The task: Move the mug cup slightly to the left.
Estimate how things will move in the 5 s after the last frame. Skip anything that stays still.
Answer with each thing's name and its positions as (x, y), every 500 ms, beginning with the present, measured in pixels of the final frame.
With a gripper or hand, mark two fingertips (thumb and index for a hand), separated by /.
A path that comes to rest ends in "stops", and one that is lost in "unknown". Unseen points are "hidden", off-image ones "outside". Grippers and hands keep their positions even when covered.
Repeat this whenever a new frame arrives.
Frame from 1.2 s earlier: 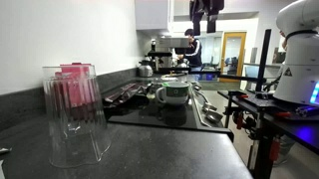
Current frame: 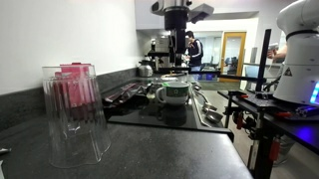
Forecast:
white and green mug: (174, 93) (174, 93) (174, 93) (173, 93) (171, 92) (170, 92) (170, 97) (172, 103) stops
operator's hand: (272, 49)/(268, 53) (272, 53)/(268, 56) (272, 55)/(268, 58) (272, 56)/(268, 58) (272, 55)/(267, 57) (274, 50)/(270, 52) (279, 47)/(274, 49) (282, 45)/(278, 48) (281, 46)/(277, 48) (279, 42)/(275, 44) (278, 35)/(273, 37)
gripper: (172, 62)/(178, 65) (173, 85)/(178, 91) (174, 88)/(178, 95) (174, 94)/(178, 100) (174, 96)/(175, 97) (174, 97)/(174, 98) (173, 99)/(175, 100) (179, 107)/(181, 108) (181, 108)/(182, 110) (173, 101)/(181, 108) (171, 69)/(185, 74)

